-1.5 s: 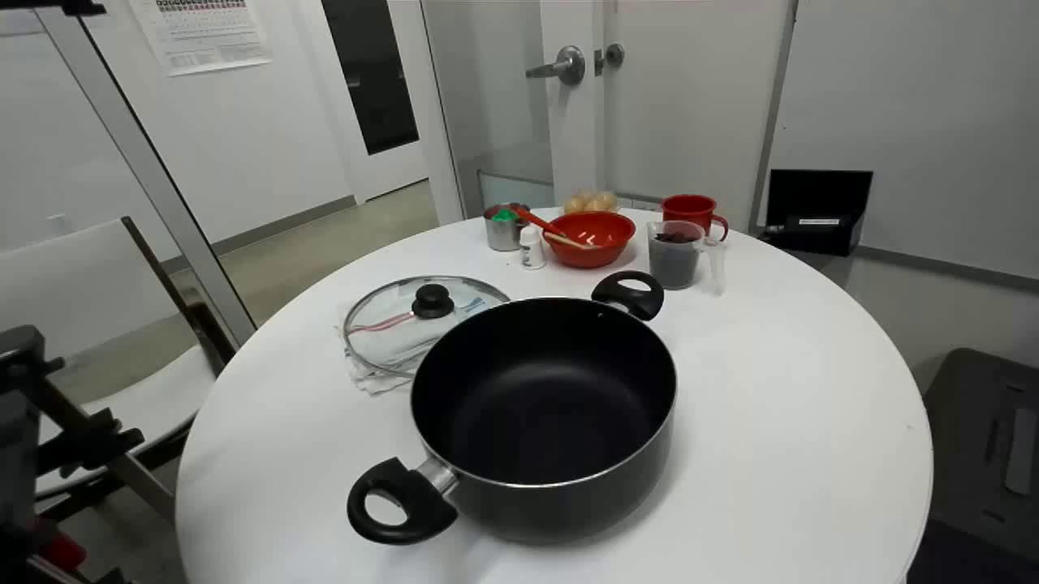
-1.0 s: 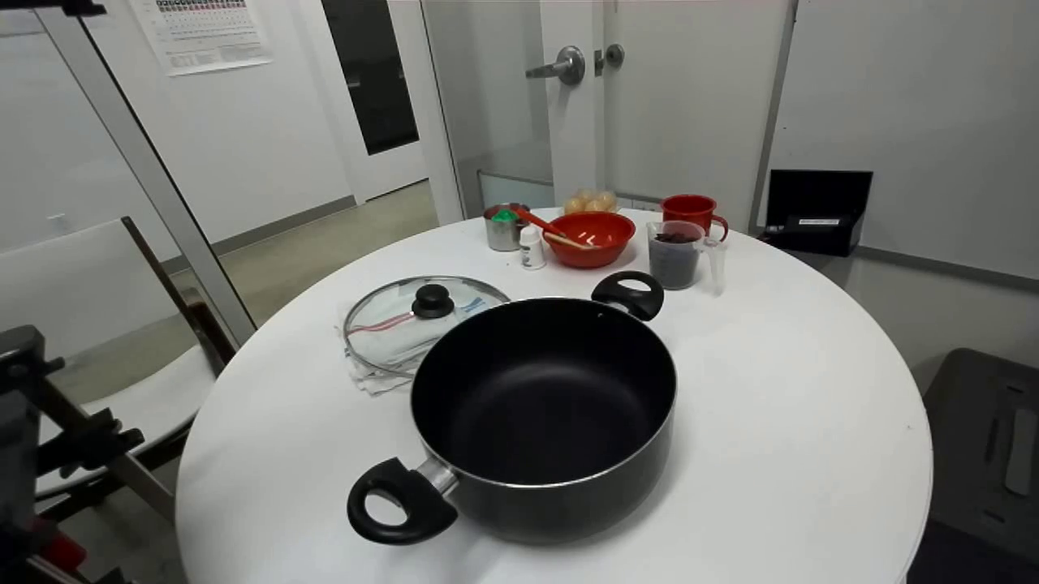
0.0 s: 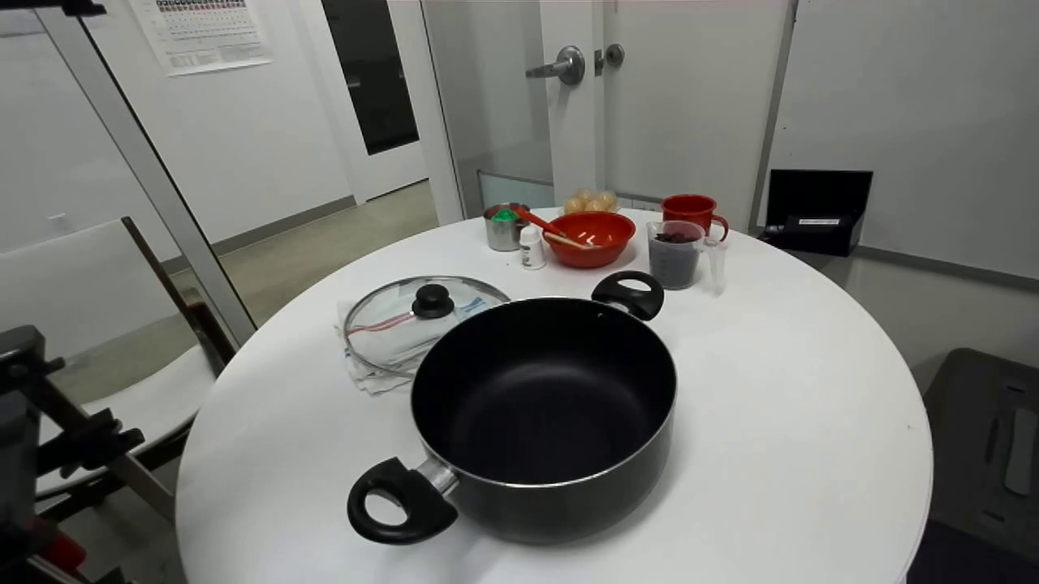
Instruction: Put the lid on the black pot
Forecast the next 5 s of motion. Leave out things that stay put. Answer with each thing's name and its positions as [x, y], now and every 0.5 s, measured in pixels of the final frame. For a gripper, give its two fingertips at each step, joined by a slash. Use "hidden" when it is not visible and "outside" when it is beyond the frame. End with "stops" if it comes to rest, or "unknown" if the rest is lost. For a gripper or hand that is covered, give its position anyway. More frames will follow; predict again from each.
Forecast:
gripper: outside [281, 82]/[239, 72] [383, 163]/[336, 148] [440, 224]/[392, 208] [456, 274]/[409, 257] [451, 303]/[405, 286] [458, 312]/[412, 298] [465, 310]/[419, 296] [452, 308]/[424, 299] [451, 306]/[427, 298] [448, 287]/[424, 280]

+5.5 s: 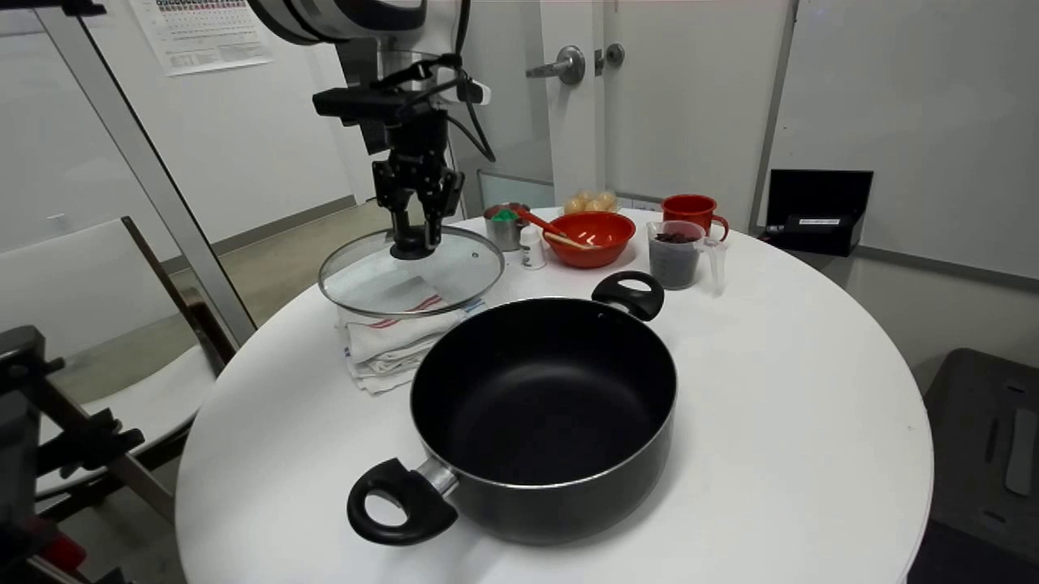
glass lid with black knob: [411, 269] [423, 248] [456, 254] [487, 265] [502, 281] [517, 294] [528, 305] [533, 316] [536, 337] [532, 359] [535, 369]
gripper: [432, 249]/[406, 243] [440, 224]/[414, 219] [474, 219]/[449, 213] [505, 237]/[481, 228] [517, 250]/[495, 236] [532, 265]/[512, 246] [539, 273]/[521, 253] [544, 284]/[528, 262] [549, 308]/[535, 283] [543, 331]/[530, 304] [548, 341]/[536, 313]

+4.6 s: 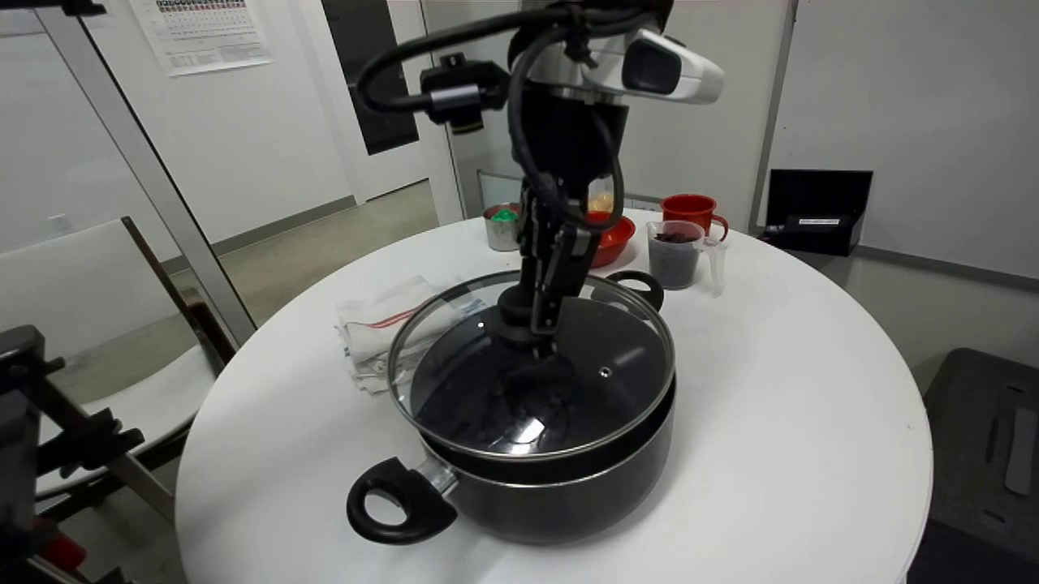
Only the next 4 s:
glass lid with black knob: [531, 363] [536, 370] [541, 376] [535, 381] [536, 384] [539, 382] stops
gripper: [543, 334]/[530, 306] [550, 342]/[538, 314] [551, 348]/[540, 320] [545, 355]/[534, 327] [546, 359]/[535, 331] [553, 351]/[541, 324] [554, 354]/[542, 327] [563, 352]/[544, 314] [573, 345]/[548, 298]

